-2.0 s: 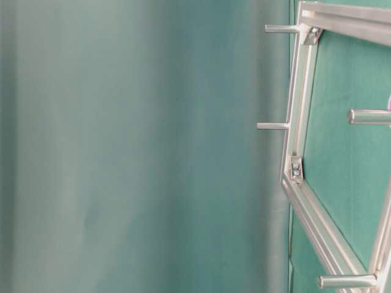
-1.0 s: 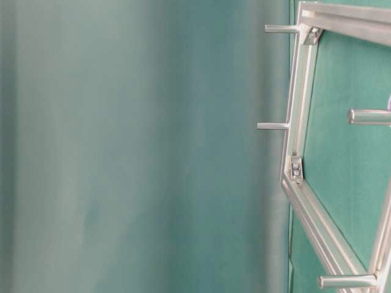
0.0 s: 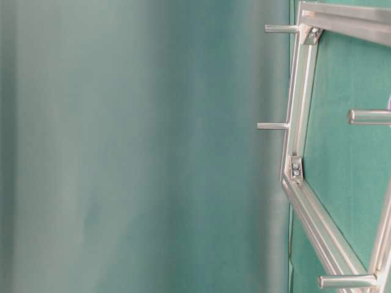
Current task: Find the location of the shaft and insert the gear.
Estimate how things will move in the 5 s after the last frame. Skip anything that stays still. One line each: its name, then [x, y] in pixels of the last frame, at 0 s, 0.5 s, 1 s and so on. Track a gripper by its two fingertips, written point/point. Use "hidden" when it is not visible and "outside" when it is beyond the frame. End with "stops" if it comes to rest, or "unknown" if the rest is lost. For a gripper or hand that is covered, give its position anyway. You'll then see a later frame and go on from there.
blue plastic gear: hidden [309, 0] [310, 60] [326, 78] [346, 79] [350, 84] [349, 100] [348, 116] [342, 122] [330, 111] [352, 97]
black robot gripper: outside outside [304, 60]/[293, 63] [320, 82]/[309, 81] [342, 85]/[328, 83] [351, 85]/[336, 84] [349, 103]/[334, 100] [346, 121]/[333, 117] [340, 127]/[327, 123] [328, 115]/[316, 112] [355, 96]/[339, 96]

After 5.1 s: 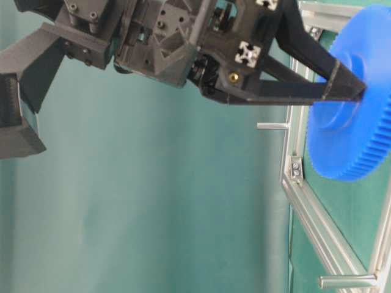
blue plastic gear: [359, 93] [345, 104] [332, 116] [336, 115] [350, 115] [351, 127] [353, 127] [350, 115] [350, 114] [354, 114] [360, 115]
black robot gripper: [364, 91]/[346, 92] [347, 106]/[332, 105] [330, 122]/[318, 118] [334, 121]/[322, 118] [351, 117]/[336, 116] [352, 131]/[337, 127] [354, 133]/[338, 128] [353, 118]/[337, 115] [352, 116]/[337, 114] [356, 117]/[340, 115] [362, 118]/[347, 116]

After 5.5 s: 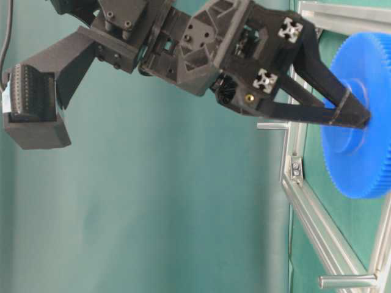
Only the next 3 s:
blue plastic gear: [367, 115] [378, 116] [389, 116] stops
black robot gripper: [368, 120]/[353, 117] [379, 120]/[365, 117] [389, 121]/[378, 118] [374, 121]/[360, 118] [353, 121]/[335, 118] [336, 121]/[316, 118] [326, 120]/[307, 118]

